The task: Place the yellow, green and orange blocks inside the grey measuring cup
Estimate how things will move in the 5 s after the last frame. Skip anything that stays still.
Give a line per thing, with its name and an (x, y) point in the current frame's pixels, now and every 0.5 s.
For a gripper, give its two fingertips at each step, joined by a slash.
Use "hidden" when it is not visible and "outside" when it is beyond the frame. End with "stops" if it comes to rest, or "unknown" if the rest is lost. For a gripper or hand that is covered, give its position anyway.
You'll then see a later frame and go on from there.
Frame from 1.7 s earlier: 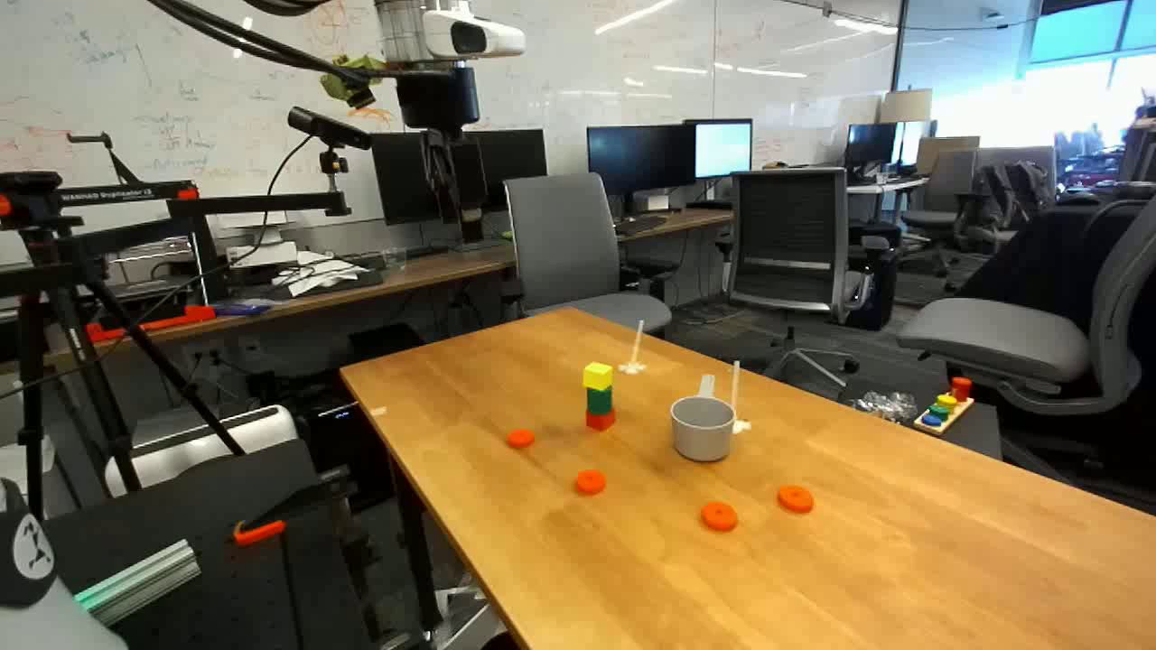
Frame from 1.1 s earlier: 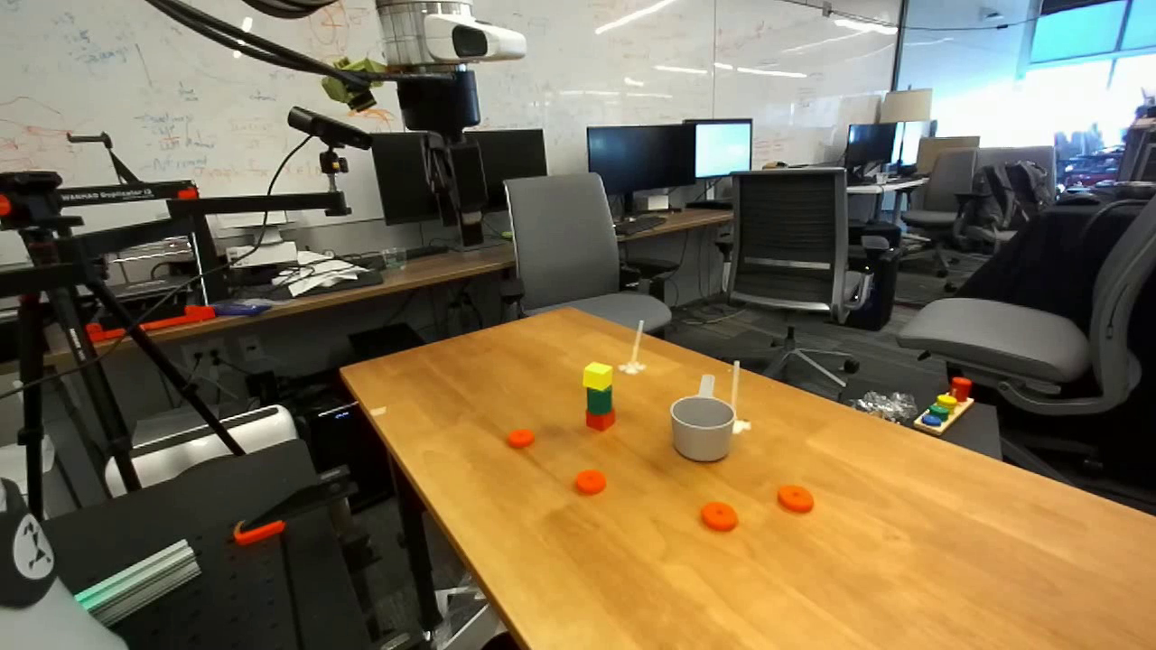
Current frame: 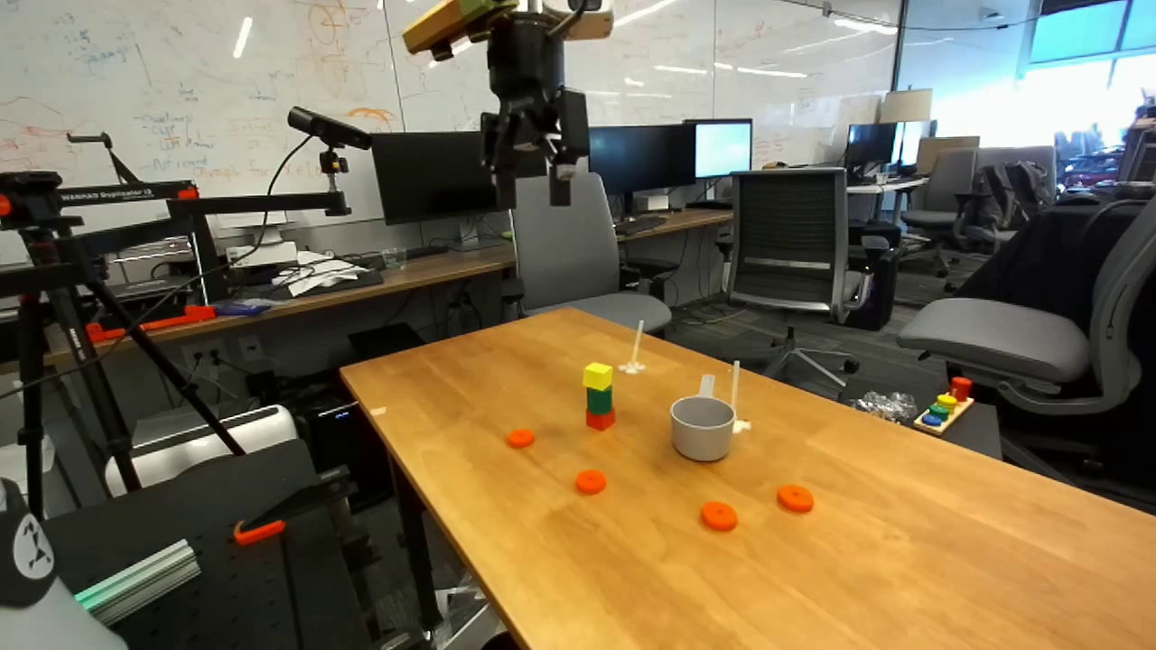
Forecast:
gripper: (561, 205)/(511, 210) (638, 233)/(582, 237) (649, 271)/(596, 270) (627, 290)/(578, 286) (625, 302)/(576, 297) (618, 351)/(570, 342) (621, 373)/(571, 363) (611, 374)/(563, 364) (605, 373)/(574, 367) (606, 371)/(585, 367) (614, 360)/(594, 356)

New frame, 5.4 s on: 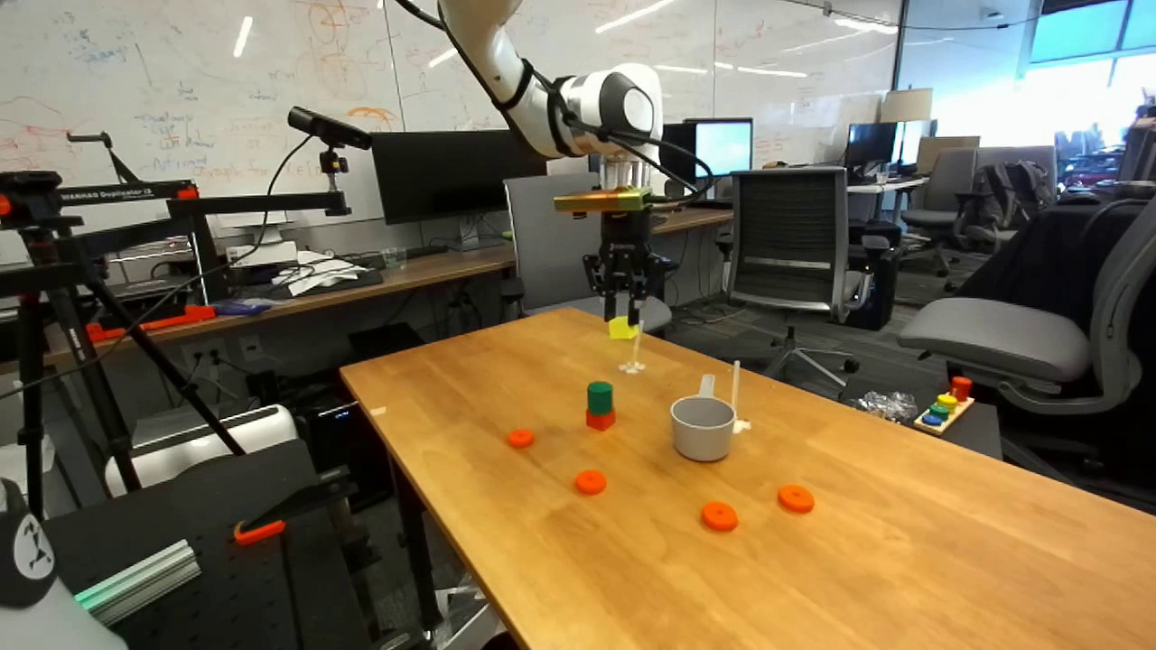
yellow block: (623, 327) (671, 321) (681, 335) (688, 364) (698, 398) (709, 433) stops
gripper: (632, 327)/(611, 324) (686, 314)/(663, 311) (691, 335)/(668, 331) (698, 348)/(674, 343) (714, 343)/(671, 335) (688, 335)/(637, 323) (622, 353)/(576, 341) (632, 374)/(584, 361) (610, 381)/(559, 369) (623, 384)/(567, 376) (631, 376)/(578, 370)

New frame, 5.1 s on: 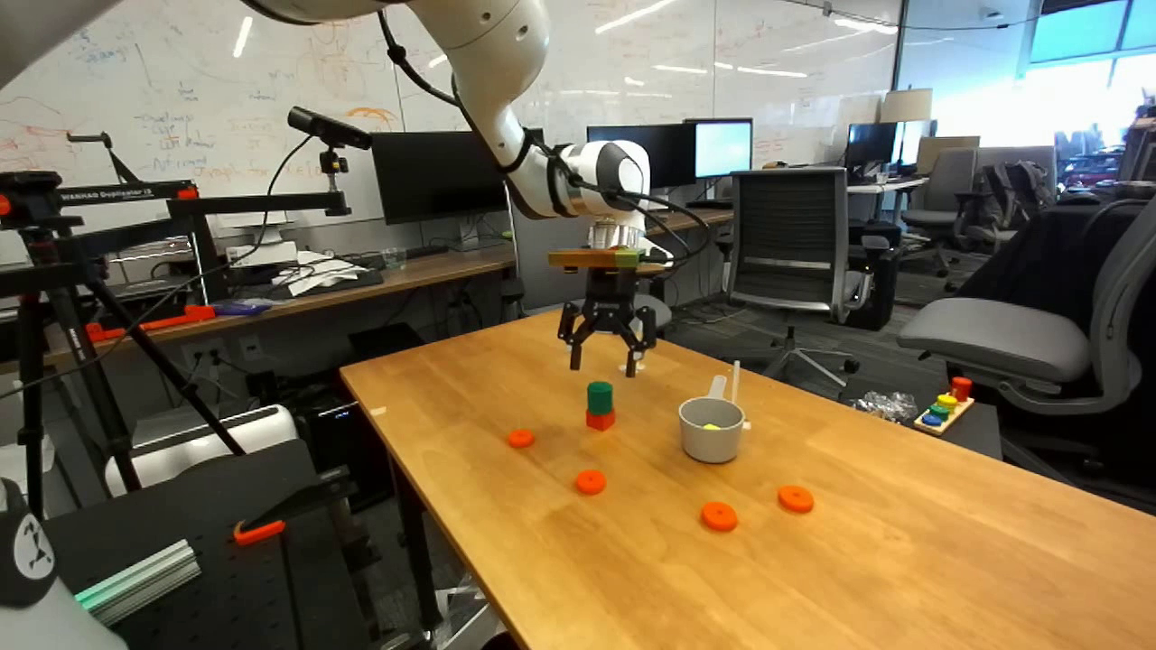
green cylindrical block: (600, 397) (600, 397) (614, 382) (629, 365) (653, 345) (684, 323) (698, 387) (708, 424) stops
gripper: (630, 377)/(578, 371) (629, 392)/(580, 385) (621, 398)/(597, 393) (635, 387)/(611, 381) (671, 323)/(646, 320) (702, 319)/(676, 316) (717, 334)/(676, 328) (711, 334)/(658, 326) (639, 349)/(592, 340) (635, 386)/(588, 375) (630, 409)/(583, 396)

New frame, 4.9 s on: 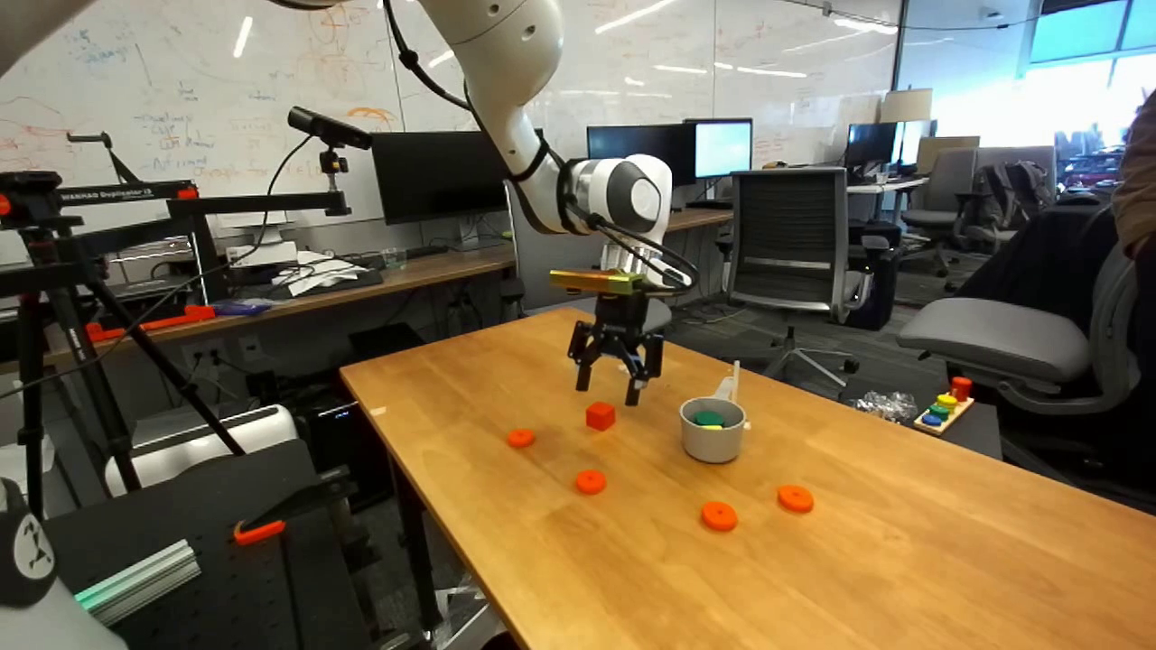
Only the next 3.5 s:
orange block: (600, 417) (600, 417) (602, 416) (618, 407) (634, 393) (658, 352) (683, 344) (694, 350)
gripper: (631, 406)/(584, 393) (627, 413)/(581, 400) (618, 413)/(586, 405) (628, 407)/(610, 402) (647, 389)/(628, 384) (672, 339)/(653, 336) (699, 335)/(678, 331) (720, 346)/(689, 340)

